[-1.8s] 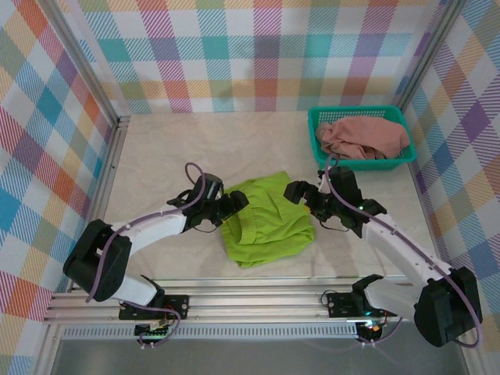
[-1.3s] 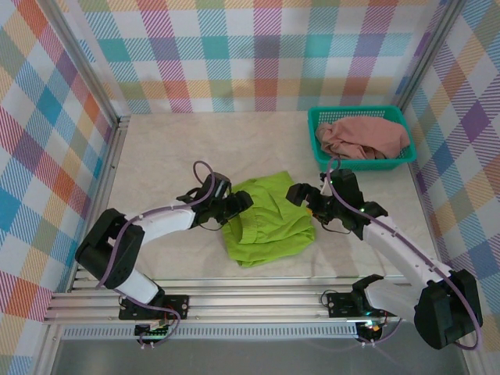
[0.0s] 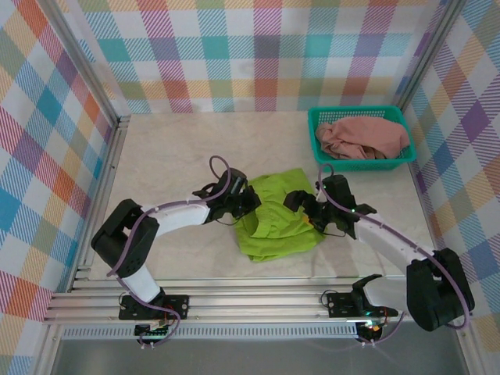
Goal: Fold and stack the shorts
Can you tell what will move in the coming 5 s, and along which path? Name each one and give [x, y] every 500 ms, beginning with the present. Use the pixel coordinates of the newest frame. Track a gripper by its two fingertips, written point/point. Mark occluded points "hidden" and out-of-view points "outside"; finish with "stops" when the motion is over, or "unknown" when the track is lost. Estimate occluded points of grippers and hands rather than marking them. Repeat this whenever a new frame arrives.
green shorts: [278, 216] [275, 209] [268, 211] [261, 216] [260, 216] [260, 216] [264, 217] [283, 217] [297, 217] [297, 217] [311, 217]
robot's left gripper: [259, 204]/[259, 203] [277, 174]/[277, 174] [253, 183]/[253, 183] [214, 202]/[236, 191] [234, 210]/[254, 197] [228, 201]/[247, 189] [182, 191]/[200, 175] [182, 201]/[200, 185] [181, 202]/[198, 186] [175, 206]/[193, 189] [173, 208]/[191, 191]
robot's right gripper: [285, 203]/[303, 218] [312, 186]/[330, 200] [315, 191]/[334, 205] [311, 193]/[330, 207] [302, 195]/[319, 208] [283, 201]/[300, 213] [243, 194]/[262, 206] [288, 197]/[307, 212] [309, 189]/[332, 202] [261, 213]/[284, 208] [268, 219]/[280, 216]

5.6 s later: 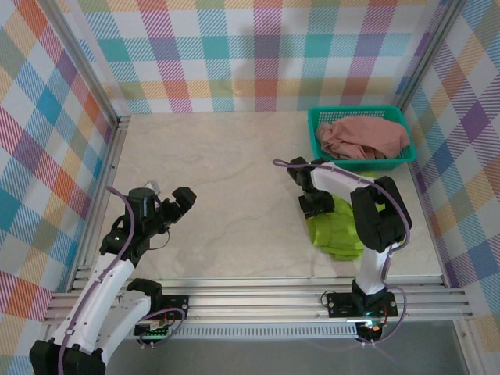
green shorts: [353, 216] [379, 220] stops
pink shorts: [362, 138] [362, 138] [362, 138] [362, 139] [361, 139] [356, 127] [315, 117] [227, 141] [214, 177] [209, 177] [209, 177]
robot's left gripper: [175, 212]/[192, 194] [175, 213]/[192, 196] [176, 211]/[193, 194] [178, 210]/[194, 193] [180, 211]/[197, 194] [180, 212]/[197, 195] [179, 210]/[196, 193] [175, 203]/[191, 187] [178, 203]/[195, 186] [183, 209]/[200, 193] [193, 213]/[209, 199]
robot's right gripper: [315, 216]/[326, 213] [340, 214]/[353, 212] [327, 137]/[358, 142] [342, 132]/[367, 142] [348, 143]/[361, 154] [350, 131]/[351, 132] [324, 70]/[325, 71] [233, 108]/[249, 108] [245, 180]/[268, 177] [235, 216]/[256, 210] [274, 208]/[294, 212]

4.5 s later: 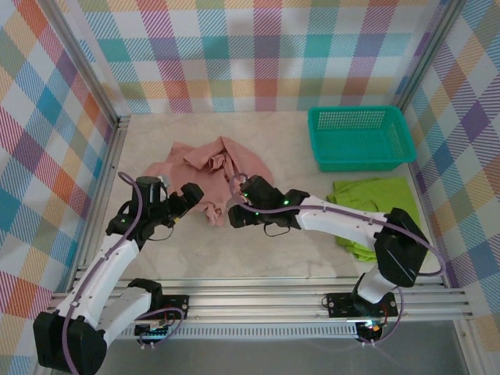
pink shorts: [209, 177] [209, 177] [208, 177] [203, 173] [209, 173] [205, 195] [205, 195] [205, 195] [205, 195] [208, 198] [213, 202]
robot's left gripper: [183, 209]/[200, 193] [194, 213]/[210, 199] [205, 214]/[218, 204] [210, 201]/[210, 201] [204, 206]/[208, 204] [185, 205]/[206, 190] [182, 193]/[201, 178] [186, 182]/[202, 173] [196, 181]/[199, 179] [175, 115]/[175, 115] [158, 122]/[179, 107]
robot's right gripper: [235, 216]/[255, 210] [275, 208]/[294, 212] [260, 205]/[276, 207] [269, 189]/[269, 189] [272, 120]/[278, 121] [257, 179]/[275, 181] [227, 222]/[245, 220] [227, 227]/[247, 225] [227, 225]/[248, 224] [249, 230]/[269, 233] [258, 223]/[282, 227]

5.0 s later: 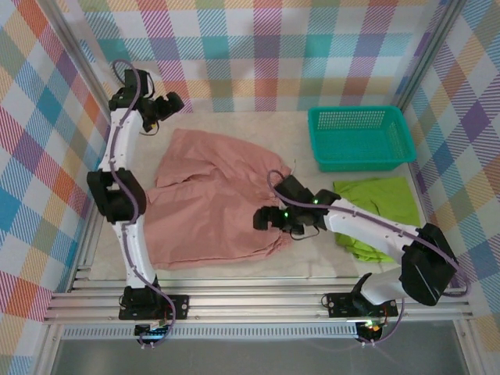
pink shorts: [213, 202] [215, 201] [218, 200] [220, 194] [221, 192] [222, 193] [227, 195] [233, 197] [232, 196] stops
robot's left gripper: [158, 121]/[179, 107] [169, 193]/[190, 177] [173, 236]/[195, 221] [172, 237]/[193, 221] [166, 218]/[187, 201] [169, 236]/[190, 218] [166, 238]/[187, 220] [168, 237]/[190, 219] [170, 237]/[191, 219] [168, 239]/[189, 221] [160, 259]/[184, 241]
robot's right gripper: [258, 225]/[282, 228] [249, 153]/[270, 160] [253, 151]/[273, 159] [262, 140]/[282, 149] [246, 145]/[268, 152] [266, 210]/[290, 217] [279, 217]/[303, 226] [259, 172]/[283, 178] [257, 159]/[280, 164] [255, 142]/[276, 151] [253, 127]/[274, 137]

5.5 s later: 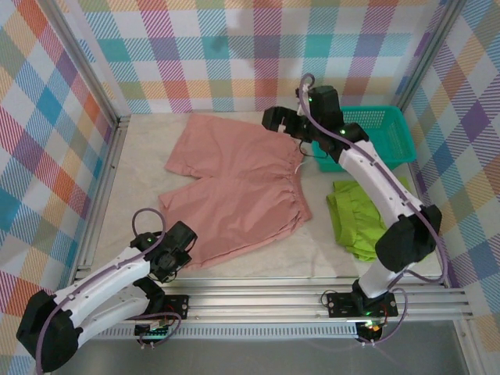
robot's left gripper: [167, 271]/[181, 260] [174, 265]/[176, 263] [174, 258]/[174, 258] [174, 257]/[174, 257] [175, 255]/[175, 255] [175, 256]/[175, 256] [175, 256]/[175, 256] [164, 235]/[164, 235] [134, 217]/[134, 217] [113, 194]/[113, 194] [142, 162]/[143, 162]
robot's right gripper: [265, 119]/[289, 125] [283, 170]/[307, 176] [298, 213]/[319, 221] [304, 212]/[316, 222] [303, 210]/[312, 220] [302, 210]/[309, 218] [303, 211]/[304, 213] [304, 200]/[304, 200] [310, 196]/[311, 196] [303, 201]/[304, 201] [311, 197]/[311, 197]

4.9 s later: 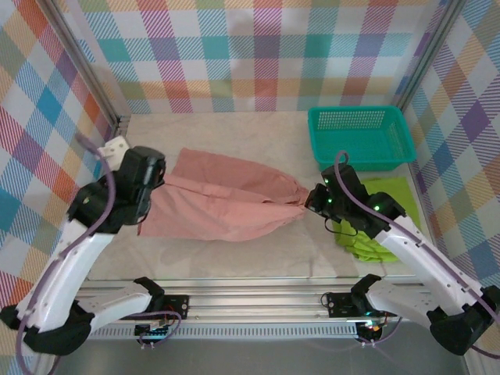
pink shorts: [223, 198] [228, 193] [233, 188] [237, 184] [237, 184] [234, 189] [224, 210] [221, 215] stops
robot's left gripper: [136, 167]/[137, 167] [154, 151]/[154, 151] [169, 141]/[169, 141] [166, 131]/[187, 114] [177, 169]/[195, 149] [177, 204]/[194, 185] [152, 233]/[171, 212] [164, 184]/[180, 163] [175, 189]/[190, 170] [172, 190]/[187, 170] [163, 173]/[179, 152]
robot's right gripper: [310, 199]/[311, 199] [313, 187]/[314, 187] [311, 173]/[311, 174] [301, 146]/[318, 160] [262, 154]/[282, 167] [266, 162]/[285, 174] [254, 190]/[274, 201] [258, 165]/[278, 179] [269, 169]/[288, 183] [271, 174]/[288, 187] [280, 157]/[301, 169]

